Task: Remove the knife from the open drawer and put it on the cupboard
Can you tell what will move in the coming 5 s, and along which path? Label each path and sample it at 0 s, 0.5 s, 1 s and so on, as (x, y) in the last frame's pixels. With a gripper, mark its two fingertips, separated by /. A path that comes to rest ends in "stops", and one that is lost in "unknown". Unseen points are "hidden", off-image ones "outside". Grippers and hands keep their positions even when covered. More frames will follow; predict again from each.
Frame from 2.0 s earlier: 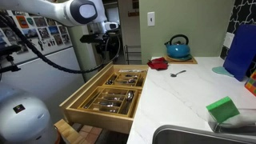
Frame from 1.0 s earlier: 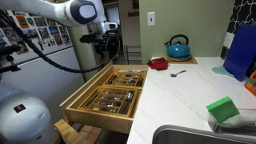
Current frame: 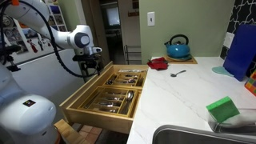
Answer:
gripper: (99, 75)/(88, 75) (94, 84)/(84, 82) (94, 84)/(84, 82) (94, 87)/(84, 85) (92, 92)/(88, 91) (92, 95)/(89, 94) (92, 98)/(90, 98) (93, 100)/(91, 99) (94, 101)/(92, 100) stops

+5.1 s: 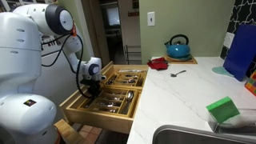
silver table knife: (92, 100) (92, 98) (92, 96) (91, 94) (91, 91) (93, 86) (94, 77) (94, 78) (99, 73) (113, 70) (128, 68)
gripper: (95, 99)/(93, 99) (94, 99)/(93, 98) (94, 97)/(92, 96) (92, 92)/(90, 92) (92, 91)/(91, 91) (94, 88)/(93, 88) (96, 77)/(96, 77) (96, 78)/(95, 78) (99, 75)/(99, 75) (116, 68)/(115, 67) (127, 68)/(126, 67)

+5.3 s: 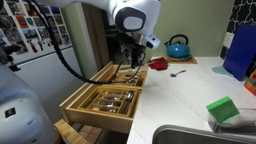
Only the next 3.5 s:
silver table knife: (136, 66) (151, 71) (160, 79) (166, 85) (167, 86) stops
gripper: (133, 69)/(133, 67) (146, 74)/(146, 72) (155, 81)/(155, 79) (161, 86)/(161, 85) (161, 87)/(162, 86) (161, 88)/(162, 87) (163, 88)/(163, 81) (154, 79)/(150, 70)

